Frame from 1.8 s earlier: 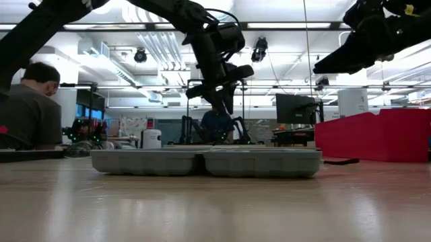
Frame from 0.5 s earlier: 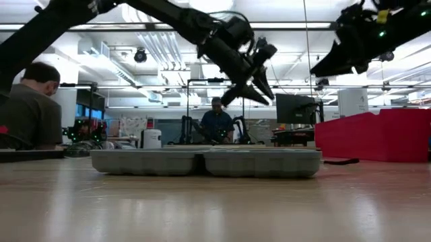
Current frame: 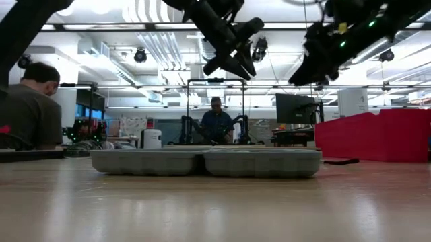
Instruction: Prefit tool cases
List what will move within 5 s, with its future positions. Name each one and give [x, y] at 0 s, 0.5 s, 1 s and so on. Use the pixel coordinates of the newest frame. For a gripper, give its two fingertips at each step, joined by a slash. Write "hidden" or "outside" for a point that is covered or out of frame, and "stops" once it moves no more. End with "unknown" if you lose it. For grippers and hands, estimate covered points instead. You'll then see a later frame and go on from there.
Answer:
robot's left gripper: [250, 78]/[255, 74] [241, 91]/[247, 88] [218, 81]/[223, 76] [207, 86]/[212, 80] [208, 84]/[213, 78] [208, 84]/[213, 79] [207, 85]/[212, 80] [211, 80]/[217, 75] [211, 81]/[216, 75] stops
robot's right gripper: [290, 83]/[294, 85] [284, 125]/[290, 125] [275, 135]/[280, 135] [277, 154]/[282, 151] [285, 158]/[289, 155] [285, 157]/[285, 156] [281, 132]/[281, 132] [280, 144]/[281, 144] [276, 154]/[278, 153] [282, 153]/[284, 152] [284, 154]/[286, 152]

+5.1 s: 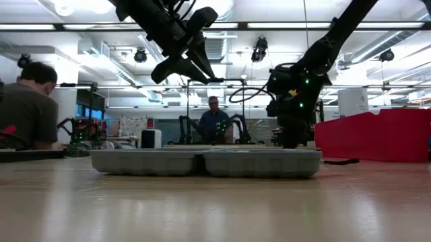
pliers with orange and black handles: hidden hidden [292, 147] [290, 118] [288, 98] [282, 93] [277, 89] [275, 90] [274, 90] [273, 89] [271, 87]
robot's left gripper: [208, 83]/[214, 77] [209, 82]/[214, 77] [209, 82]/[214, 77] [234, 80]/[239, 73] [243, 77]/[248, 69] [252, 78]/[257, 69] [254, 83]/[261, 68] [264, 83]/[273, 66] [262, 84]/[270, 70] stops
robot's right gripper: [285, 156]/[287, 155] [287, 162]/[288, 161] [291, 152]/[291, 152] [289, 124]/[289, 124] [284, 103]/[284, 104] [277, 99]/[277, 100] [271, 92]/[271, 93] [269, 95]/[270, 96] [269, 95]/[269, 96] [268, 93]/[268, 94] [266, 91]/[267, 92]

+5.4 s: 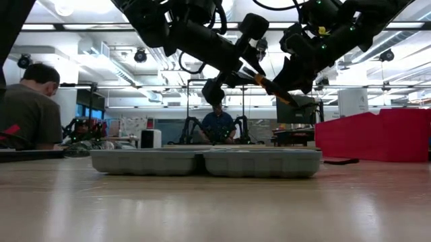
pliers with orange and black handles: [271, 87] [270, 85] [272, 85] [273, 81] [273, 83] [273, 85] [260, 87] [230, 90] [198, 108] [190, 127] [187, 132]
robot's left gripper: [261, 80]/[265, 74] [263, 78]/[265, 75] [262, 78]/[266, 72] [262, 74]/[265, 68] [265, 72]/[266, 69] [265, 72]/[267, 70] [265, 76]/[267, 74] [247, 77]/[249, 74] [231, 100]/[233, 97] [226, 115]/[228, 112] [222, 122]/[225, 117]
robot's right gripper: [266, 91]/[267, 92] [266, 89]/[266, 91] [266, 89]/[266, 90] [264, 84]/[264, 85] [263, 84]/[264, 86] [262, 81]/[264, 87] [279, 79]/[279, 86] [315, 80]/[312, 87] [319, 79]/[316, 85] stops

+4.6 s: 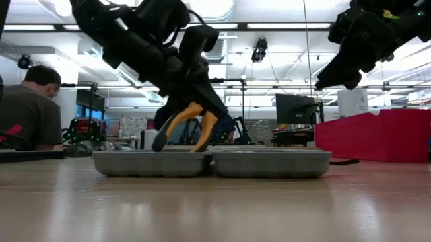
gray plastic tool case: [212, 163] [213, 163] [211, 164] [203, 164] [199, 165] [199, 165] [199, 165] [202, 165] stops
pliers with orange and black handles: [189, 129] [187, 133] [183, 137] [174, 138] [174, 145] [176, 149] stops
robot's left gripper: [226, 117]/[228, 114] [220, 124]/[226, 116] [217, 127]/[225, 118] [199, 137]/[207, 129] [198, 127]/[208, 116] [177, 135]/[196, 119] [205, 123]/[221, 109] [189, 148]/[202, 142] [175, 133]/[188, 129] [171, 140]/[189, 133] [168, 147]/[183, 142]

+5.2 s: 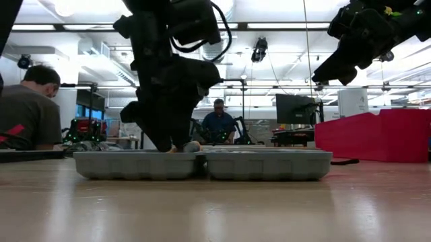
gray plastic tool case: [203, 165] [203, 165] [200, 167] [199, 169] [199, 169] [199, 169] [199, 169] [188, 169] [177, 168] [173, 167] [173, 167]
pliers with orange and black handles: [179, 149] [182, 149] [176, 145] [169, 141] [171, 143] [171, 143] [171, 143] [155, 146] [138, 148] [131, 149] [131, 149]
robot's left gripper: [169, 158]/[183, 154] [175, 161]/[183, 161] [168, 157]/[173, 157] [176, 137]/[177, 137] [171, 134]/[175, 132] [191, 119]/[197, 114] [186, 131]/[189, 129] [158, 144]/[161, 143] [146, 137]/[148, 136] [125, 132]/[128, 132] [102, 133]/[106, 134]

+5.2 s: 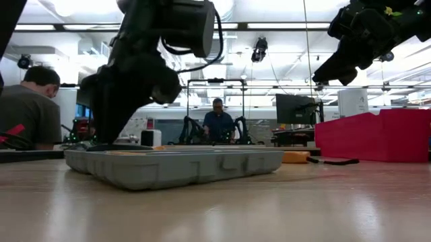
gray plastic tool case: [173, 167] [174, 167] [184, 168] [183, 169] [182, 169] [175, 168] [167, 168] [163, 168] [163, 169] [159, 169] [142, 169]
pliers with orange and black handles: [131, 149] [132, 149] [144, 147] [141, 149] [140, 149] [135, 150] [129, 150] [125, 151] [122, 151] [119, 151] [106, 151]
robot's left gripper: [99, 142]/[106, 143] [94, 158]/[101, 163] [101, 158]/[102, 159] [104, 146]/[104, 146] [154, 120]/[154, 120] [170, 134]/[170, 134] [163, 144]/[163, 144] [158, 137]/[158, 137] [155, 142]/[155, 142] [153, 127]/[153, 127] [146, 152]/[146, 152]

